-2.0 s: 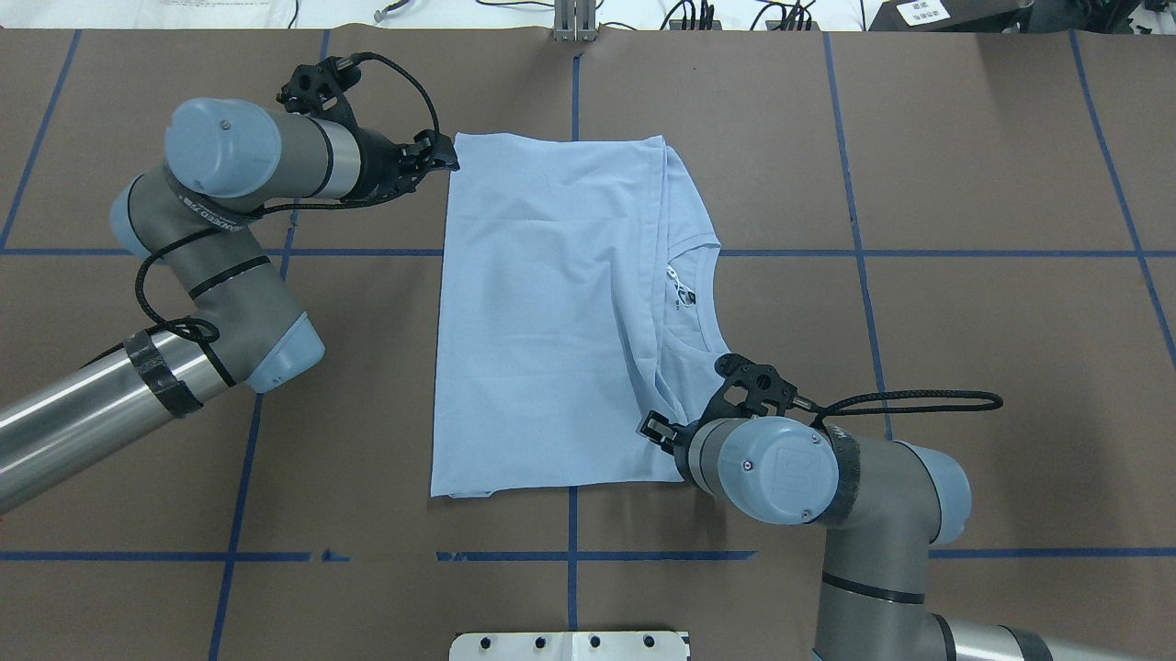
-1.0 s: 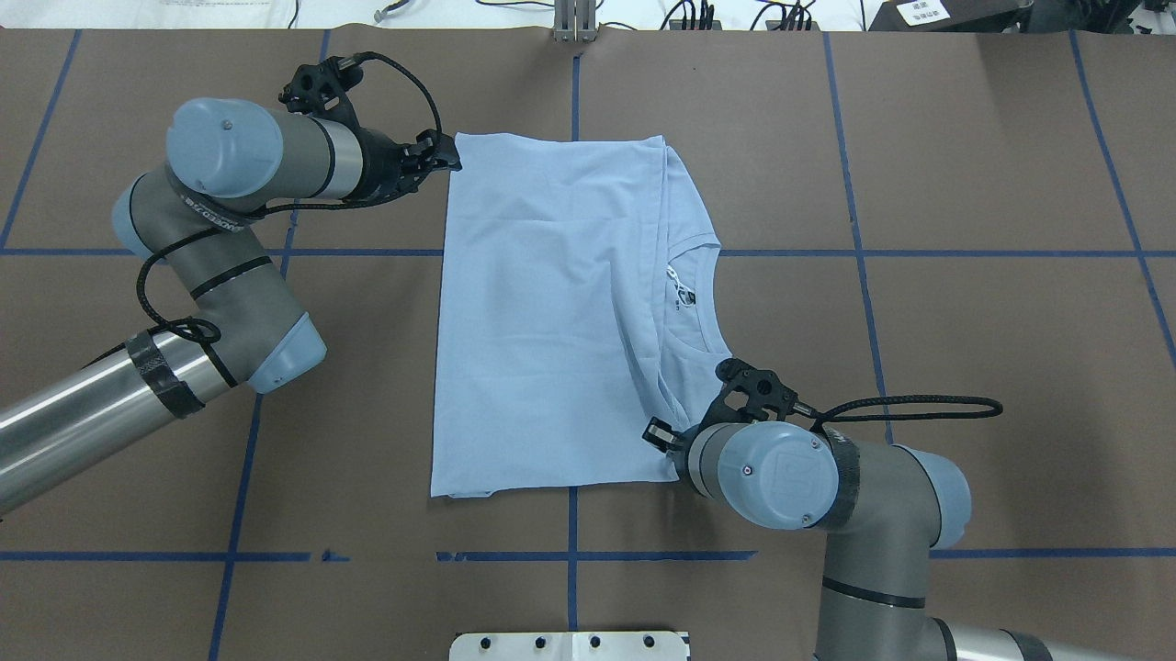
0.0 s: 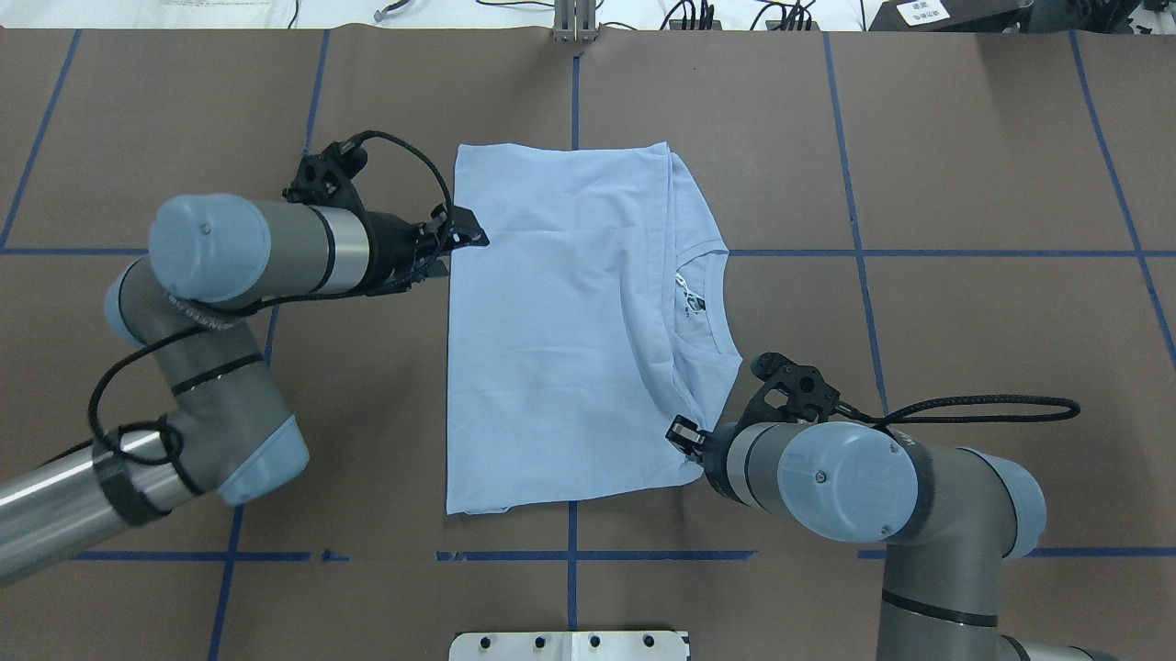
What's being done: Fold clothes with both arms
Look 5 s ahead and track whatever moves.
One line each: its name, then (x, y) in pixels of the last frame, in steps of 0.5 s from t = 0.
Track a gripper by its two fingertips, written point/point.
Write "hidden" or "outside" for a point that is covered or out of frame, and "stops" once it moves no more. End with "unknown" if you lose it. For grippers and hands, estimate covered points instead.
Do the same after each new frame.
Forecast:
light blue T-shirt: (581, 325) (581, 325) (581, 325) (581, 325) (581, 325) (581, 325) (584, 350) (588, 362) (587, 336) (586, 316) (585, 296)
robot's left gripper: (446, 273)/(484, 245) (445, 459)/(483, 427) (443, 524)/(479, 495) (444, 525)/(474, 501) (457, 514)/(464, 508) (467, 500)/(468, 499) (471, 508)/(472, 507) (478, 484)/(479, 483) (469, 368)/(471, 367) (446, 268)/(447, 267) (435, 194)/(436, 193)
robot's right gripper: (692, 452)/(694, 453) (694, 454)/(696, 455) (694, 454)/(695, 455) (694, 454)/(696, 455) (695, 454)/(696, 454) (696, 453)/(697, 454) (716, 459)/(717, 460) (741, 415)/(743, 417) (721, 349)/(723, 351) (692, 285)/(694, 286) (669, 215)/(673, 218)

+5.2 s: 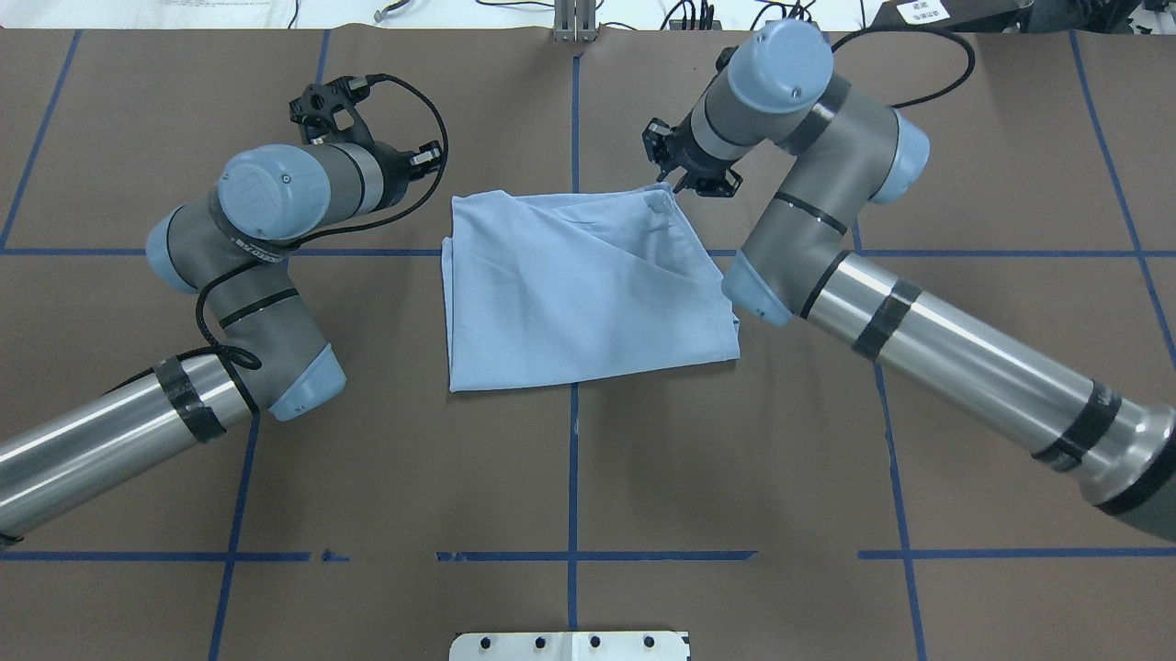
robot's left gripper: (422, 172)/(433, 167) (381, 164)/(436, 144) (264, 157)/(327, 158) (11, 87)/(86, 120) outside outside outside outside outside outside outside
robot's right gripper: (663, 179)/(676, 188) (679, 121)/(731, 154) (840, 135)/(899, 154) (1084, 126)/(1149, 131) outside outside outside outside outside outside outside

